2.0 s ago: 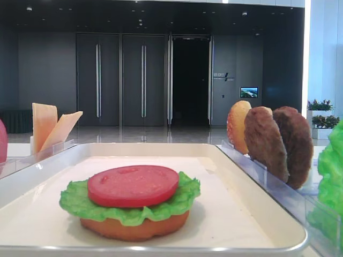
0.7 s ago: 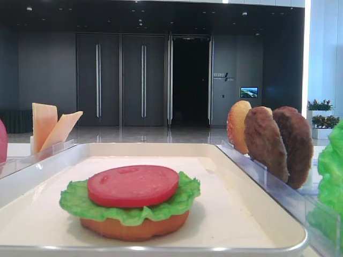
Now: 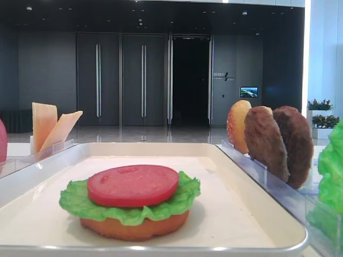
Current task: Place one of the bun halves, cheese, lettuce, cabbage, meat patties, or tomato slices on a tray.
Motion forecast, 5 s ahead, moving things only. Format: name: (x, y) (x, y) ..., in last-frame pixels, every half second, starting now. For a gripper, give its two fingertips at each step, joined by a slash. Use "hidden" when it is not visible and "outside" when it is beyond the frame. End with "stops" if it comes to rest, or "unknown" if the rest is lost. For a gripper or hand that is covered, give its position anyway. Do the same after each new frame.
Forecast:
brown meat patty: (266, 144) (266, 144) (266, 144) (266, 144) (266, 144) (266, 144) (266, 144) (266, 144) (266, 144) (271, 145) (274, 119)
robot's right gripper: outside outside (322, 22)/outside (264, 58)/(302, 62) (243, 74)/(280, 77) (231, 112)/(268, 114) (231, 119)/(267, 120) (232, 120)/(267, 121) (236, 133)/(268, 134) (259, 134)/(271, 133) (263, 105)/(274, 105)

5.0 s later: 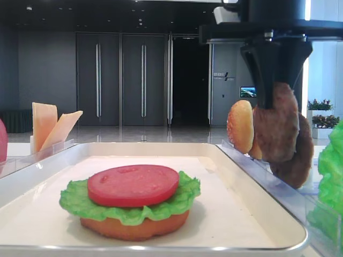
brown meat patty: (276, 123) (254, 71) (192, 52) (167, 71) (141, 89) (120, 115) (123, 140) (122, 150) (122, 151) (128, 156) (134, 162)
robot's right gripper: (263, 110)/(274, 109) (241, 55)/(254, 58) (188, 35)/(200, 43) (159, 24)/(170, 36) (151, 51)/(162, 63) (127, 98)/(137, 109) (131, 125)/(142, 136) (129, 132)/(140, 143) (129, 132)/(140, 143) (119, 121)/(151, 155) (124, 118)/(163, 154)

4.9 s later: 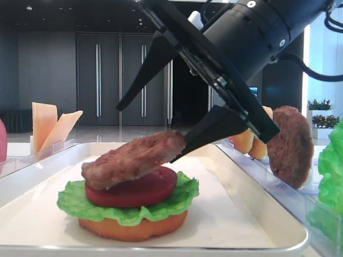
brown meat patty: (133, 160) (139, 175) stops
robot's right gripper: (121, 119)/(160, 156) (150, 112)/(191, 142) (186, 79)/(229, 102) (226, 27)/(268, 45) (313, 43)/outside outside outside outside outside outside outside

